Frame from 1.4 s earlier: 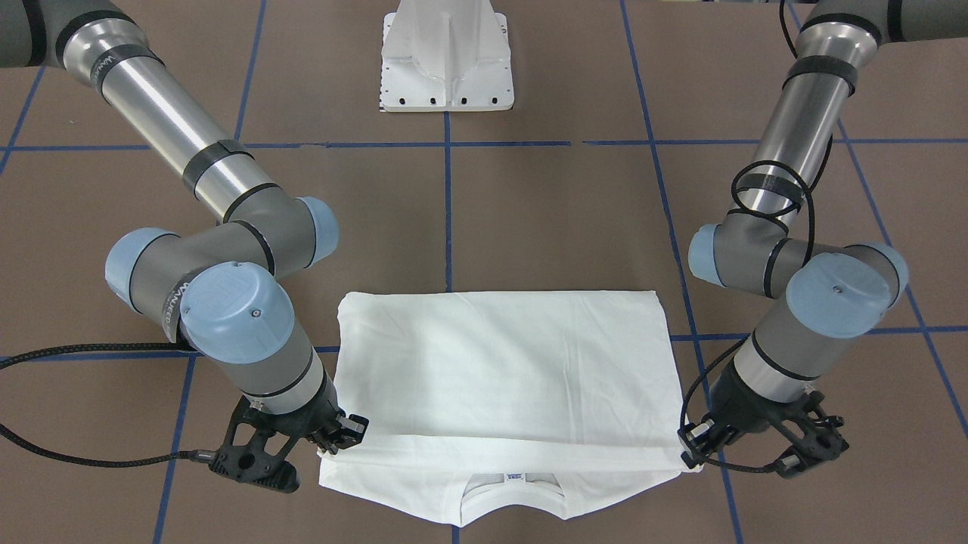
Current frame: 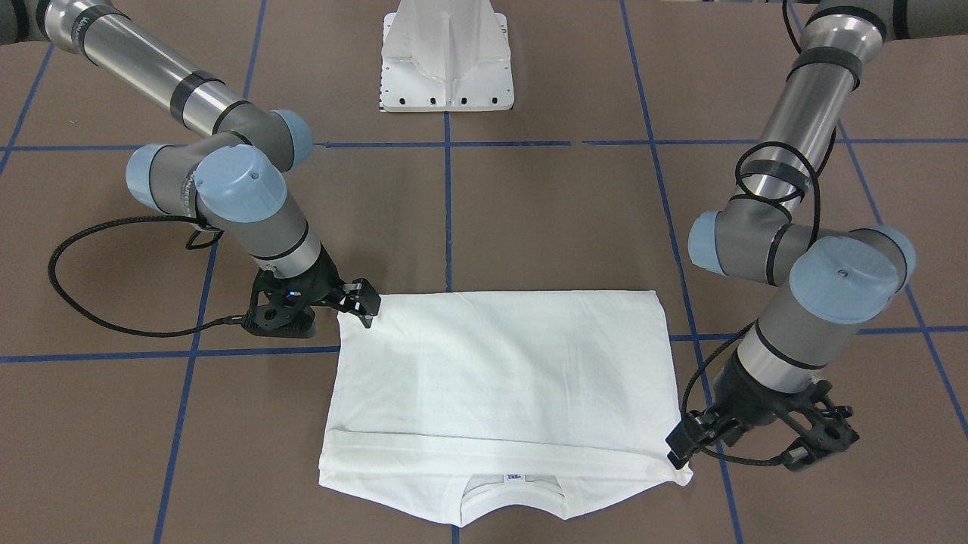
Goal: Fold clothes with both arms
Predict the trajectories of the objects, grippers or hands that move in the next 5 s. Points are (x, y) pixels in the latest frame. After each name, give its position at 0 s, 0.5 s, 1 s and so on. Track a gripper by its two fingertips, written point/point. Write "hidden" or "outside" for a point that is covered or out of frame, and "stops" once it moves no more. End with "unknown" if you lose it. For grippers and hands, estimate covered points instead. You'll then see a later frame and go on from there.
white T-shirt: (504, 396) (504, 396) (504, 396) (490, 383) (441, 337) (392, 291) (355, 251) (348, 227) (341, 203) (336, 186) (336, 186)
robot's left gripper: (723, 443)/(674, 463) (722, 439)/(674, 457) (724, 438)/(676, 456) (724, 438)/(675, 456) (722, 438)/(673, 456) (720, 437)/(672, 456) (719, 434)/(670, 451) (721, 429)/(673, 445) (714, 424)/(664, 439) (650, 349)/(603, 358) (549, 231)/(510, 243)
robot's right gripper: (367, 324)/(314, 322) (377, 305)/(329, 302) (370, 303)/(350, 302) (350, 312)/(347, 312) (300, 277)/(297, 277) (276, 182)/(274, 182) (295, 95)/(293, 95) (299, 46)/(297, 46) (309, 52)/(283, 44) (330, 72)/(277, 61) (312, 91)/(252, 88)

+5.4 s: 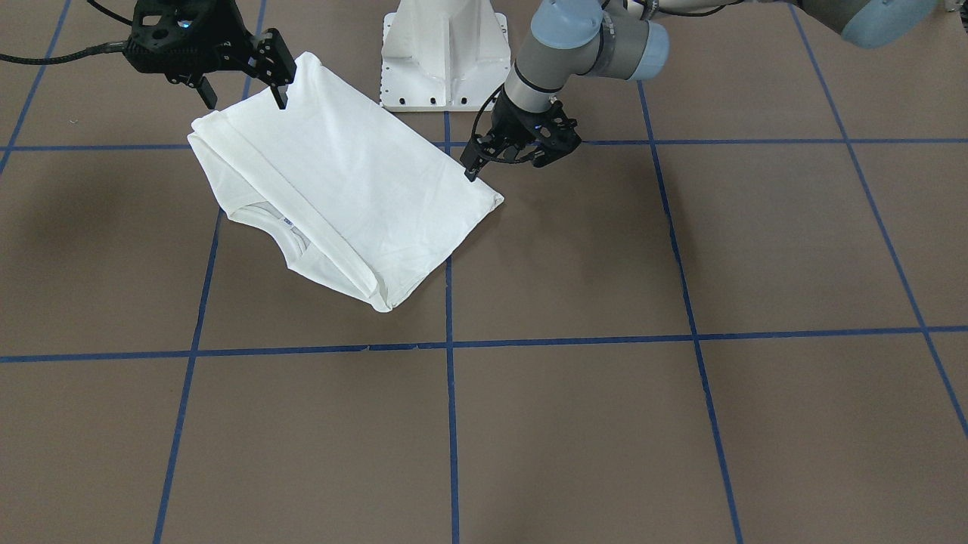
white T-shirt: (336, 186) (336, 186) (336, 186) (336, 186) (336, 187) (337, 189) (365, 221) (398, 259) (429, 295) (435, 311) (441, 327)
robot's left gripper: (506, 165)/(470, 181) (501, 175)/(467, 191) (502, 185)/(472, 199) (501, 192)/(476, 204) (489, 195)/(474, 202) (482, 202)/(480, 203) (510, 237)/(509, 237) (548, 294)/(547, 295) (549, 377)/(548, 378) (551, 432)/(549, 432) (543, 446)/(540, 447)
robot's right gripper: (283, 106)/(219, 106) (286, 116)/(222, 117) (286, 118)/(222, 119) (285, 119)/(220, 120) (282, 120)/(218, 120) (280, 121)/(216, 121) stops

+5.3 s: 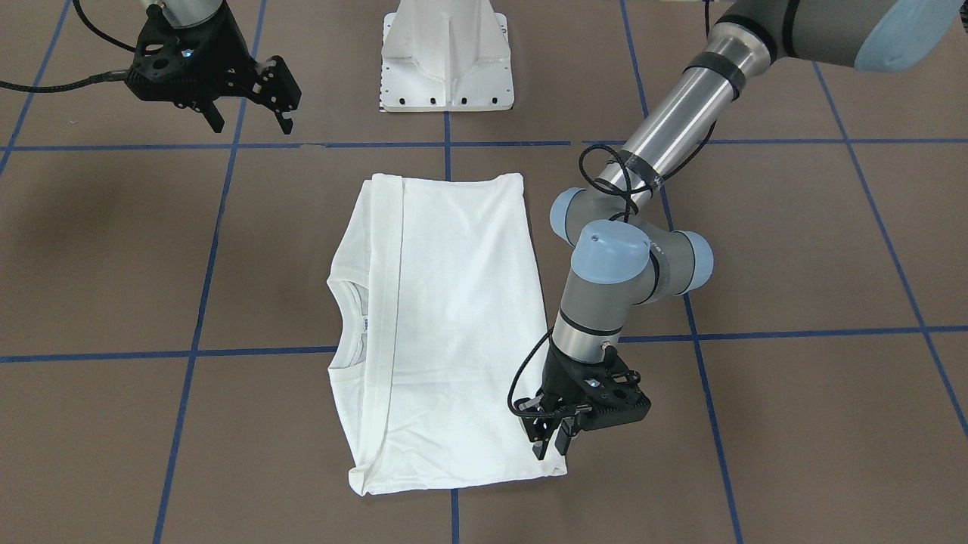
robot's left gripper: (556, 453)/(540, 456) (597, 456)/(542, 466) (629, 399)/(575, 405) (642, 319)/(587, 320) (648, 260)/(594, 256) (643, 256)/(589, 252) (642, 256)/(588, 252) (641, 257)/(588, 252) (637, 255)/(584, 251) stops
robot's right gripper: (288, 131)/(224, 130) (314, 149)/(253, 151) (359, 182)/(299, 184) (393, 235)/(335, 235) (416, 282)/(361, 282) (411, 290)/(357, 289) (405, 291)/(352, 290) (402, 292)/(349, 291) (398, 292)/(345, 291) (393, 292)/(340, 290) (382, 293)/(328, 290)

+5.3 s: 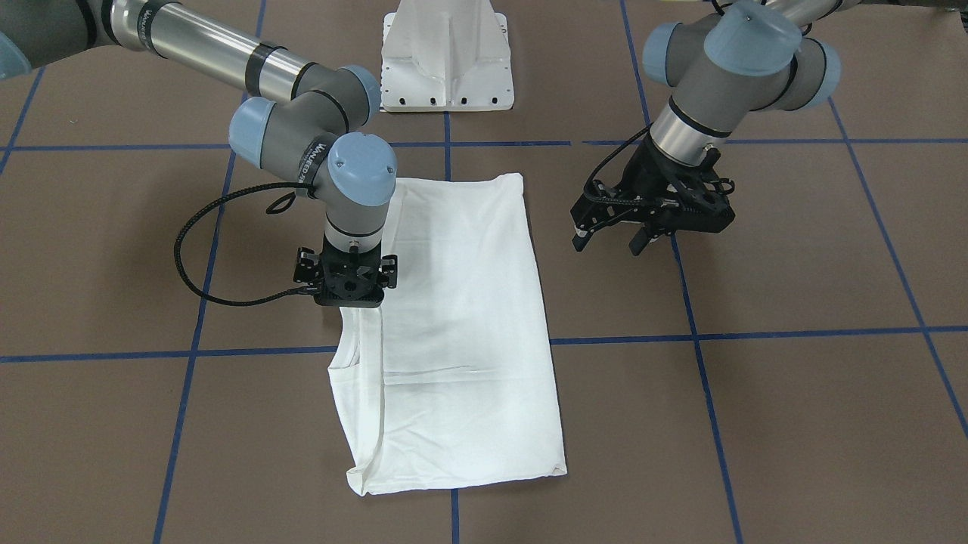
robot's left gripper: (630, 253)/(577, 249) (621, 250)/(569, 246) (614, 247)/(562, 242) (614, 246)/(562, 241) (616, 247)/(564, 242) (615, 247)/(563, 243) (614, 249)/(562, 245) (610, 251)/(558, 245) (593, 234)/(543, 230) (556, 187)/(514, 192) (530, 172)/(490, 180)
robot's right gripper: (370, 294)/(316, 292) (321, 297)/(265, 296) (314, 286)/(255, 287) (363, 254)/(307, 258) (383, 238)/(330, 244) (378, 242)/(326, 247) (357, 241)/(305, 244) (323, 233)/(269, 235) (329, 215)/(274, 220) (348, 189)/(292, 195) (356, 178)/(300, 184)

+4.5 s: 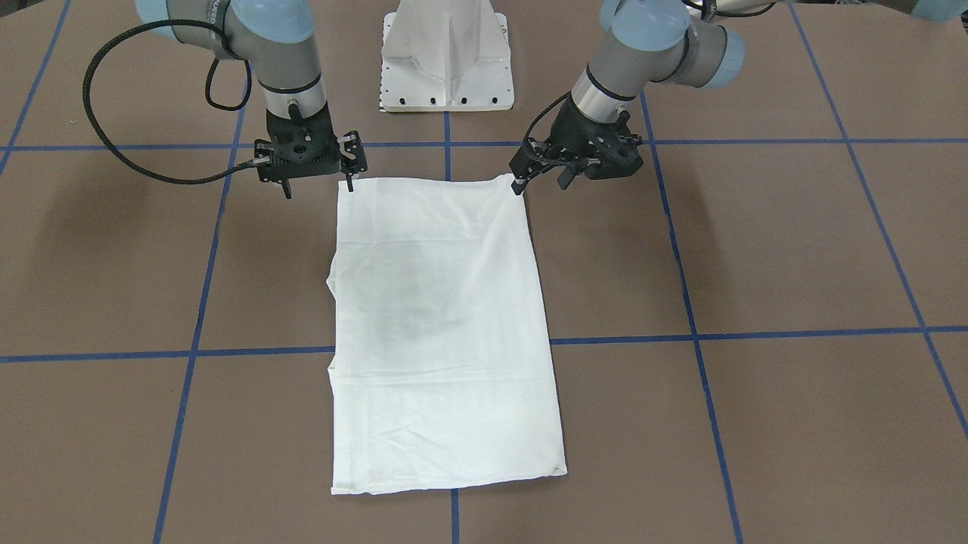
robot's left gripper: (557, 188)/(515, 192) (530, 172)/(490, 180) (528, 180)/(490, 189) (527, 187)/(493, 195) (518, 190)/(496, 195) (513, 191)/(500, 194) (503, 188)/(502, 188) stops
robot's right gripper: (348, 189)/(292, 196) (356, 178)/(300, 184) (356, 178)/(300, 184) (355, 180)/(298, 186) (354, 181)/(297, 187) (353, 182)/(297, 187) (362, 178)/(307, 179) (393, 178)/(345, 164) (394, 196)/(356, 170) stops

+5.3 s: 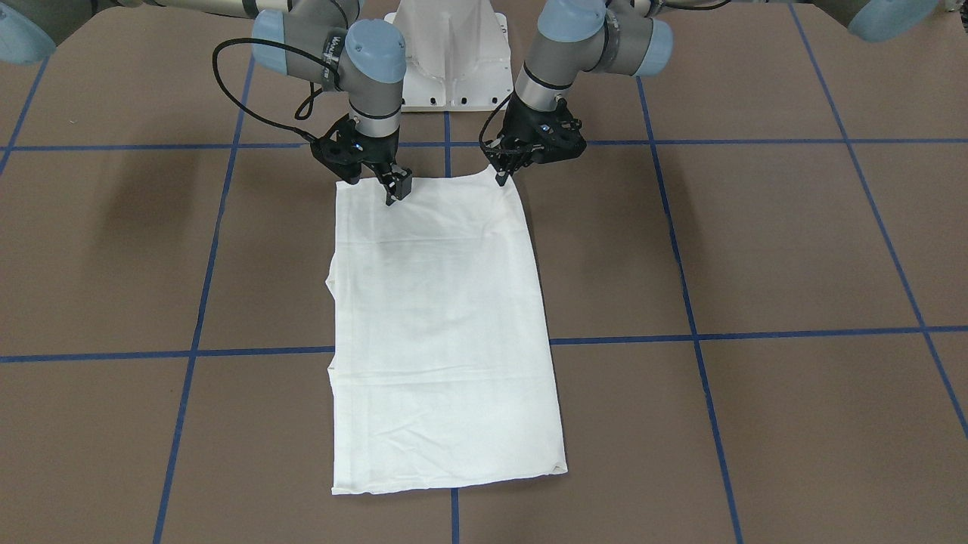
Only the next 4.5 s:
white T-shirt: (440, 335) (440, 334) (436, 329) (436, 315) (443, 281) (450, 248) (460, 199) (465, 199) (468, 218) (470, 236)
robot's left gripper: (501, 185)/(500, 185) (501, 185)/(500, 185) (501, 185)/(500, 185) (500, 184)/(499, 184) (497, 162)/(496, 162) (506, 111)/(505, 111) (514, 50)/(513, 50) (513, 48)/(512, 48) (527, 79)/(526, 79) (534, 136)/(533, 136)
robot's right gripper: (389, 202)/(355, 177) (389, 202)/(357, 178) (385, 195)/(372, 185) (386, 192)/(383, 189) (388, 180)/(385, 178) (392, 129)/(388, 127) (397, 78)/(394, 77) (399, 93)/(395, 91) (399, 134)/(395, 133) (412, 191)/(408, 189)

